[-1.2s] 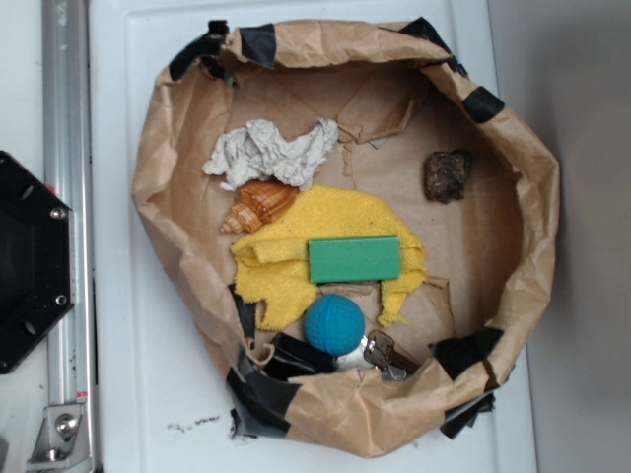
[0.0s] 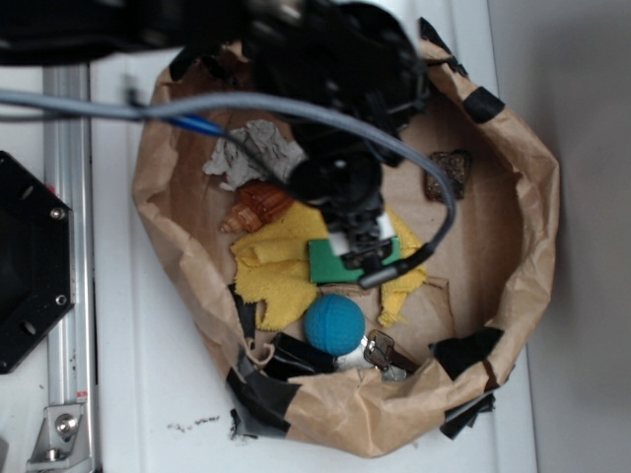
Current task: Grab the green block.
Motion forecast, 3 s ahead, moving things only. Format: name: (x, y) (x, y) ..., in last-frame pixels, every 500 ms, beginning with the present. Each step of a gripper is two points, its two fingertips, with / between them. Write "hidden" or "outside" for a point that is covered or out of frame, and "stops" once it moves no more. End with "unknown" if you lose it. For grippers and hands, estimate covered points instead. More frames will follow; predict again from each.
green block: (354, 259) (354, 260) (357, 255) (366, 240) (375, 226) (375, 202) (352, 201)
black robot gripper: (359, 260)/(340, 172) (364, 284)/(352, 208) (370, 291)/(363, 224) (379, 274)/(373, 209) (387, 257)/(384, 195) (388, 237)/(384, 170) (367, 235)/(363, 169)

